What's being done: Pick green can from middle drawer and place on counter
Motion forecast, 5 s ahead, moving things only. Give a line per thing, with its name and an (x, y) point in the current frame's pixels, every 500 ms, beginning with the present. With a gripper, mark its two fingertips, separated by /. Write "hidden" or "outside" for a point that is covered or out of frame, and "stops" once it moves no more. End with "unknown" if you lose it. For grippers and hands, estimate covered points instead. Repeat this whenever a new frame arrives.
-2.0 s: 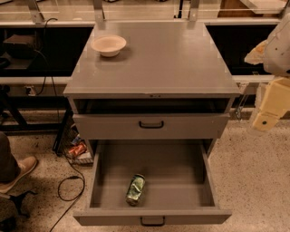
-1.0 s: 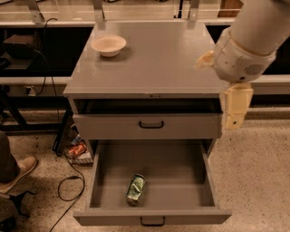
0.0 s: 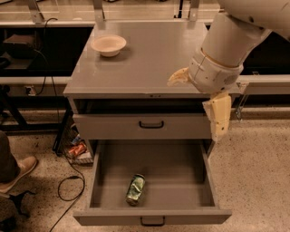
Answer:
robot gripper: (168, 84)/(217, 141) (155, 99)/(202, 150) (140, 122)/(187, 165) (139, 124)/(185, 166) (132, 131)/(179, 167) (126, 139)/(172, 168) (123, 146)/(168, 171) (118, 155)/(162, 177) (115, 164)/(158, 183) (116, 169)/(158, 185) (118, 172)/(159, 188)

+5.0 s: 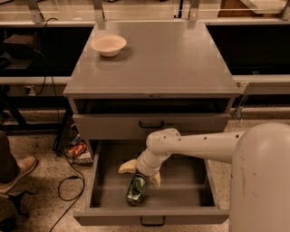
green can: (135, 189) (135, 189) (135, 189) (135, 189) (135, 189) (135, 189) (135, 189) (134, 190) (136, 188) (146, 180) (153, 174)
robot gripper: (118, 172)/(159, 188) (118, 177)/(158, 192) (117, 182)/(156, 195) (118, 183)/(157, 197) (118, 186)/(158, 201) (116, 189)/(154, 202) (115, 191)/(150, 203) (119, 197)/(140, 203) (121, 195)/(142, 201) (131, 189)/(150, 196) (137, 182)/(158, 189)

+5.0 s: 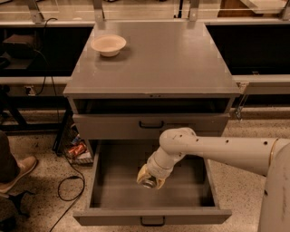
green can: (153, 174) (164, 174) (174, 174) (181, 171) (186, 168) (201, 154) (210, 142) (218, 135) (232, 122) (240, 108) (242, 97)
robot gripper: (137, 182)/(158, 189) (147, 182)/(168, 191) (156, 181)/(179, 192) (163, 178)/(185, 190) (167, 175)/(190, 187) (181, 160)/(202, 175) (189, 147)/(212, 162) (198, 139)/(220, 155) (212, 126)/(234, 144) (220, 112)/(241, 130) (222, 101)/(243, 118)

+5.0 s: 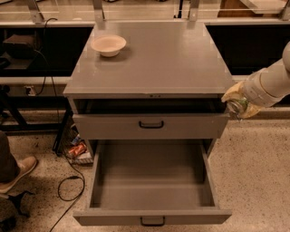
green can: (242, 97) (243, 87) (242, 76) (241, 65) (235, 58) (226, 60) (218, 61) (210, 62) (202, 64) (195, 68) (194, 70)
robot gripper: (222, 101)/(243, 118) (223, 91)/(244, 108) (222, 81)/(243, 98) (221, 72)/(243, 88) (216, 68)/(238, 82) (208, 70)/(230, 82) (200, 71)/(222, 82) (193, 73)/(216, 82) (186, 75)/(210, 83) (179, 74)/(211, 84) (179, 69)/(220, 82)

